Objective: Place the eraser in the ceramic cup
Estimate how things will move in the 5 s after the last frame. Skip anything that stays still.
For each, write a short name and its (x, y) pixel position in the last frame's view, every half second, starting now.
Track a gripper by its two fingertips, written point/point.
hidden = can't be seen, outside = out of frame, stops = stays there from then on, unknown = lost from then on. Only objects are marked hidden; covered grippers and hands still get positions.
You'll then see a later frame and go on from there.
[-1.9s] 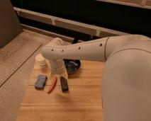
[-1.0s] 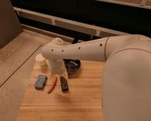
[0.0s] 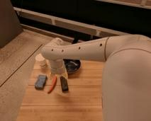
orange carrot: (53, 85) (53, 85) (53, 85) (53, 85) (53, 85) (53, 85) (53, 85) (53, 85) (53, 85) (52, 86) (50, 86)
robot's right gripper: (52, 80)/(67, 78) (53, 79)/(67, 78) (52, 75)/(66, 74) (54, 77)/(68, 79) (58, 78)/(71, 79) (57, 79)/(70, 79) (55, 81)/(68, 81) (58, 82)/(71, 83) (59, 79)/(72, 79) (55, 81)/(68, 80) (57, 80)/(70, 80)

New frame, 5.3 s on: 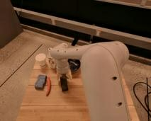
black eraser: (64, 84) (64, 84) (62, 81) (57, 76) (52, 69) (51, 58) (45, 48) (39, 44) (35, 45) (36, 46) (39, 48)
robot's right gripper: (59, 80)/(71, 80) (60, 82)/(68, 82) (62, 81)/(63, 81) (56, 70)/(57, 70) (51, 65)/(53, 65) (52, 60)/(53, 59) (47, 43)/(47, 43) (37, 38)/(38, 38) (33, 39)/(34, 39) (34, 42)/(35, 42) (39, 45)/(40, 45)

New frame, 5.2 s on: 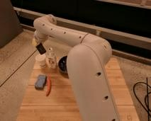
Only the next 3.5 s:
black eraser: (41, 48) (39, 48) (38, 50) (38, 51) (38, 52) (38, 52) (40, 53) (41, 60)
robot's right gripper: (38, 45)/(39, 45) (37, 45)/(37, 45) (35, 46)/(36, 46) (35, 48)/(36, 48) (33, 50)/(37, 48) (29, 51)/(42, 46) (29, 51)/(43, 45) (30, 51)/(43, 45)

